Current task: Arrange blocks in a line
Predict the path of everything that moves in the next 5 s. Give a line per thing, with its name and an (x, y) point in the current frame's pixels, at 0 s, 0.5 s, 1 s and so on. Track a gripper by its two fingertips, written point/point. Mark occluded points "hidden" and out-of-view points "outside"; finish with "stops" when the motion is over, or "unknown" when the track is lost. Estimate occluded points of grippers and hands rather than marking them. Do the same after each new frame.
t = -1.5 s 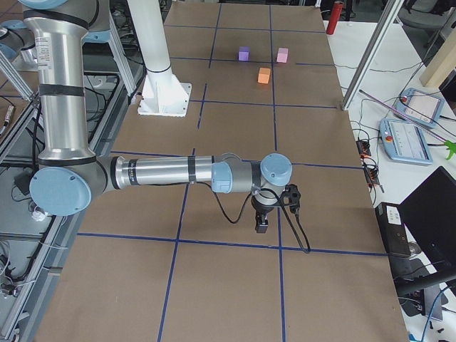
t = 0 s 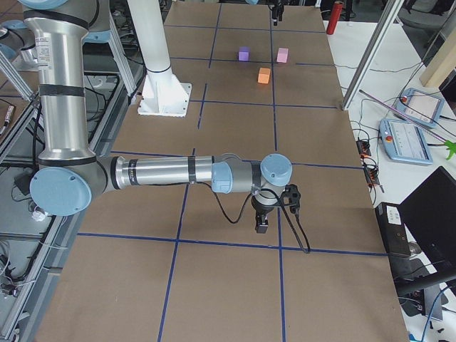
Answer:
orange block: (264, 76) (264, 76) (264, 76) (264, 76) (264, 67) (264, 58) (264, 53) stops
right gripper: (275, 26)/(275, 21) (274, 60)/(274, 55) (270, 70)/(270, 65) (266, 78)/(266, 73) (265, 69)/(265, 64) (265, 61)/(265, 55) (265, 56)/(265, 51) (266, 54)/(266, 48) (268, 51)/(268, 45) (268, 36)/(268, 31) (266, 14)/(266, 10)

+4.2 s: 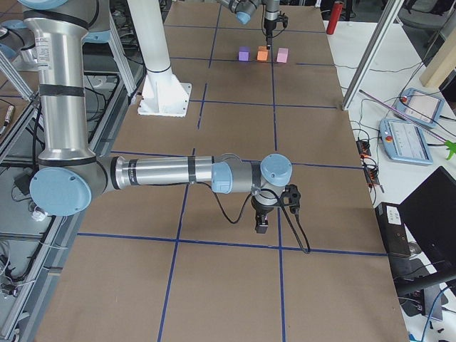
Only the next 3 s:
right gripper: (269, 49)/(269, 44) (267, 27)/(267, 23) (265, 8)/(265, 4) outside outside outside outside

